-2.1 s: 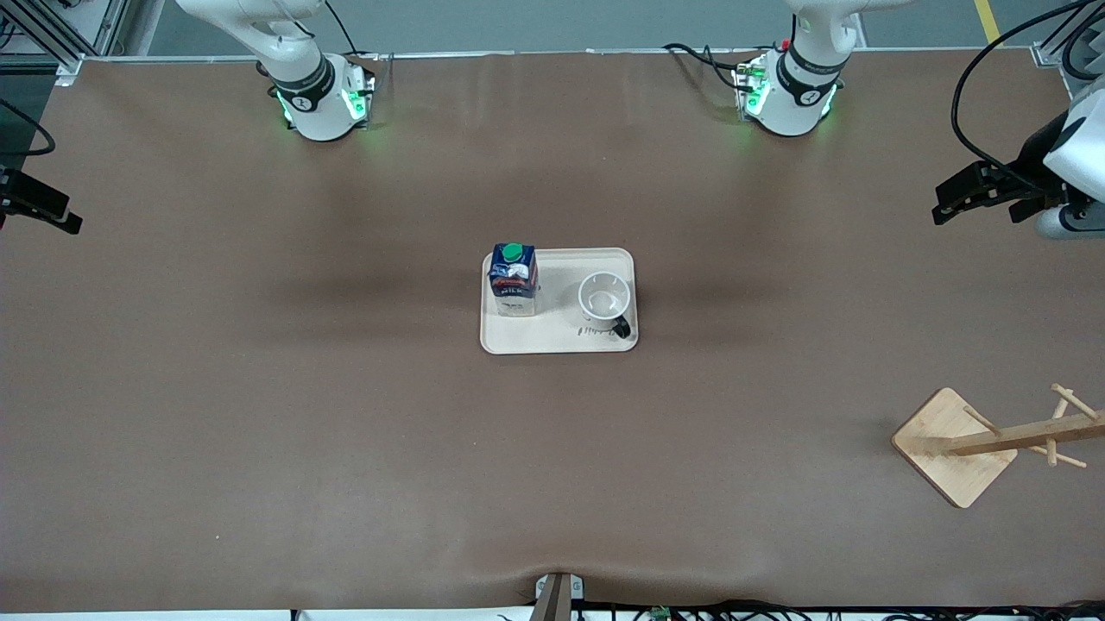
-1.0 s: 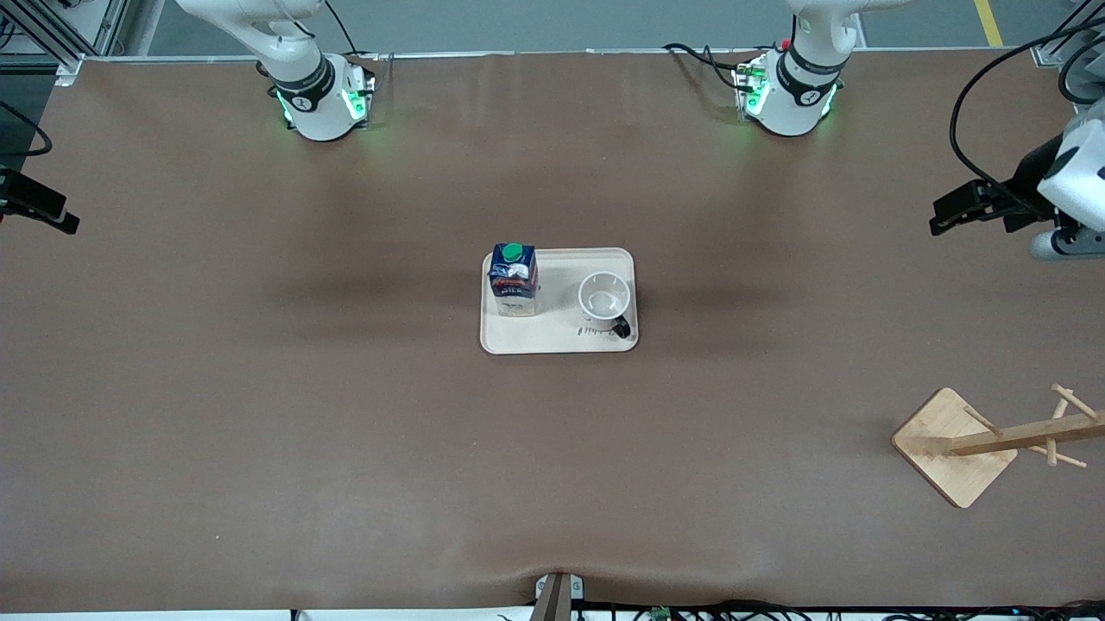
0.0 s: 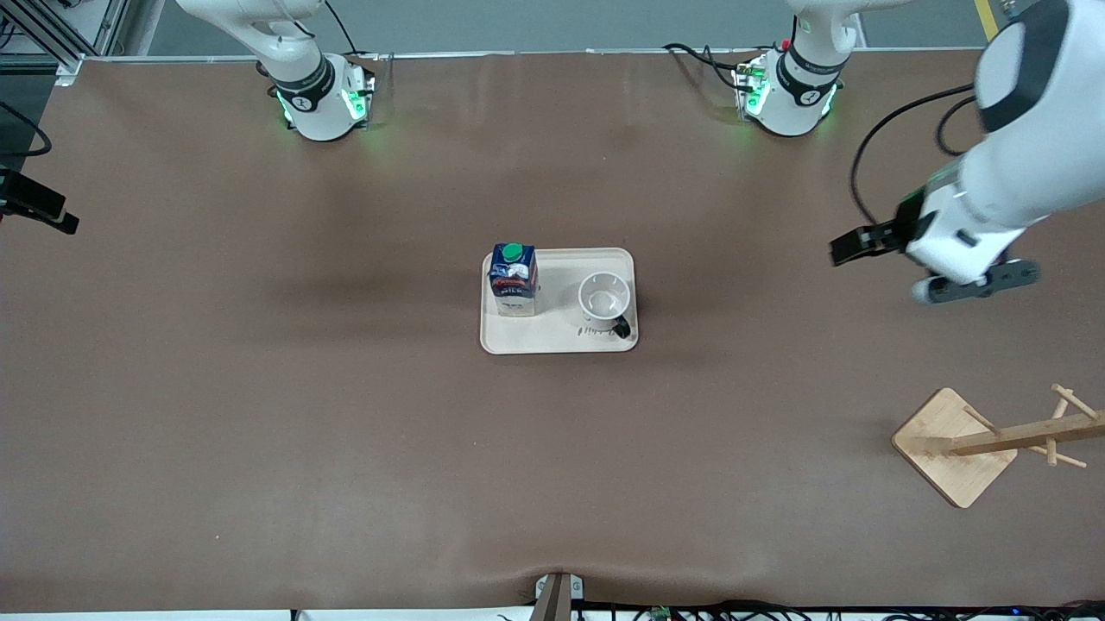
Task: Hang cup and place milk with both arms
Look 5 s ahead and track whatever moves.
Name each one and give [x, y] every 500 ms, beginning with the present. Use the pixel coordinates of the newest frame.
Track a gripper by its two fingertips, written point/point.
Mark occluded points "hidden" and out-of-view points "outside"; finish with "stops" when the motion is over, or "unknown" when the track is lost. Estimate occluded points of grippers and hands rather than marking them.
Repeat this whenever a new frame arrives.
white smiley mug: [604, 300] [604, 300] [604, 300] [604, 300] [605, 300] [632, 312] [661, 324] [774, 326] [887, 328] [964, 326] [1013, 332]
robot's left gripper: [839, 258]/[898, 246] [707, 279]/[756, 262] [646, 285]/[684, 264] [615, 295]/[645, 277] [610, 297]/[626, 288] [616, 302]/[618, 301] [678, 312]/[681, 310] [805, 308]/[808, 307] [916, 320]/[919, 320] [999, 323]/[1003, 323] [1039, 332]/[1044, 332]
robot's right gripper: [1, 223]/[73, 227] [0, 222]/[72, 227] outside/[70, 229] [1, 258]/[74, 262] [16, 264]/[86, 267] [90, 278]/[146, 278] [161, 269]/[213, 272] [289, 244]/[344, 250] [410, 244]/[463, 255] [470, 252]/[519, 266] [482, 257]/[530, 271]

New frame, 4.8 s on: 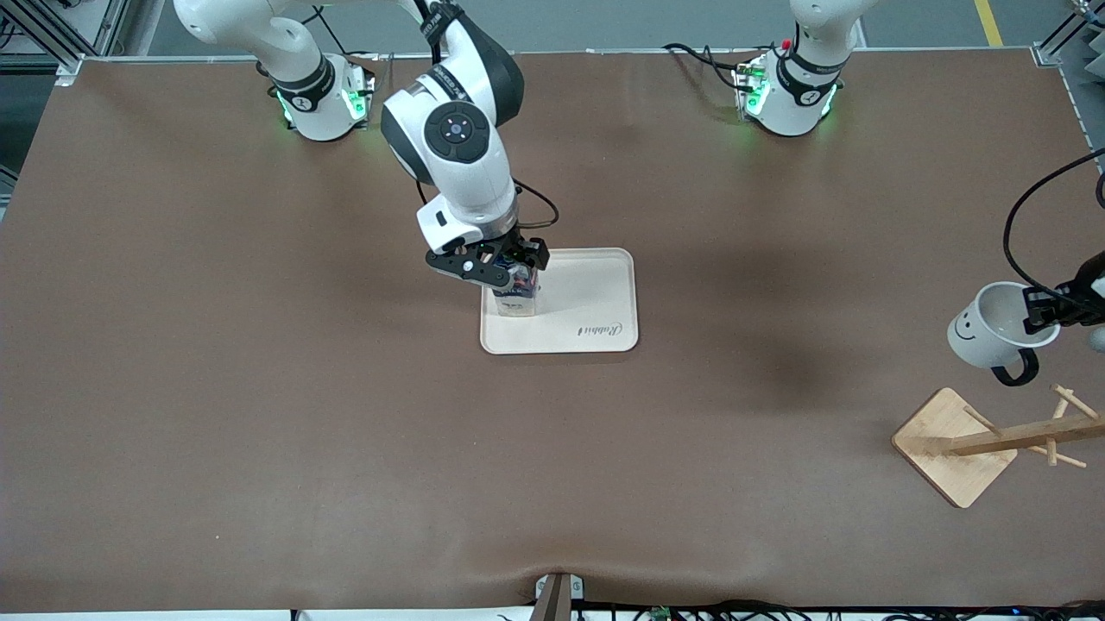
white smiley mug: [1001, 328] [1026, 337] [1035, 346] [1040, 353] [1038, 435] [1030, 422] [1028, 412] [1032, 402] stops
blue and white milk carton: [513, 279] [513, 279] [513, 279] [505, 290] [452, 300] [329, 316] [232, 321] [205, 316] stops
robot's left gripper: [1030, 327]/[1033, 327] [1057, 338]/[1061, 338] [1063, 349]/[1066, 349] [1070, 356]/[1074, 357] [1058, 358]/[1099, 366] [1030, 332]/[1098, 337] [1005, 285]/[1076, 280] [994, 261]/[1068, 257] [1006, 264]/[1080, 259] [1002, 259]/[1076, 253] [975, 240]/[1049, 233]
robot's right gripper: [481, 256]/[530, 270] [486, 259]/[534, 273] [492, 264]/[535, 274] [488, 274]/[521, 283] [422, 279]/[451, 290] [286, 308]/[315, 323] [162, 300]/[188, 314] [159, 303]/[182, 314] [162, 302]/[186, 312] stops

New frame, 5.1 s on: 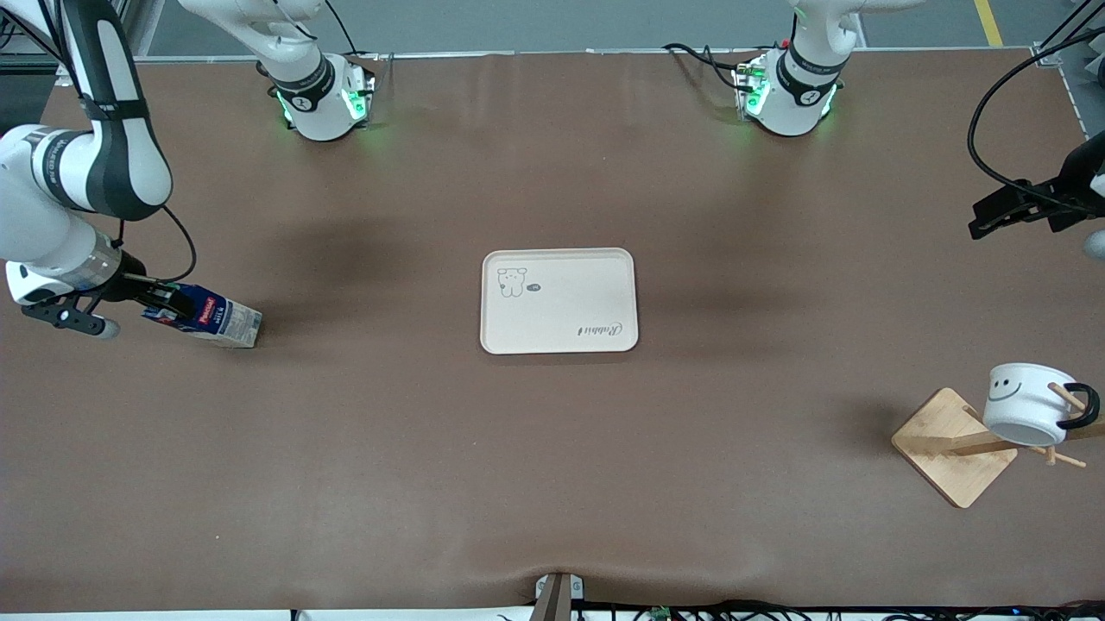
robot's right gripper: [151, 302]/[188, 313] [107, 297]/[157, 312] [61, 291]/[119, 303] [68, 258]/[127, 269] [17, 237]/[85, 247] [5, 206]/[76, 215] [8, 192]/[78, 200] outside/[70, 199] stops

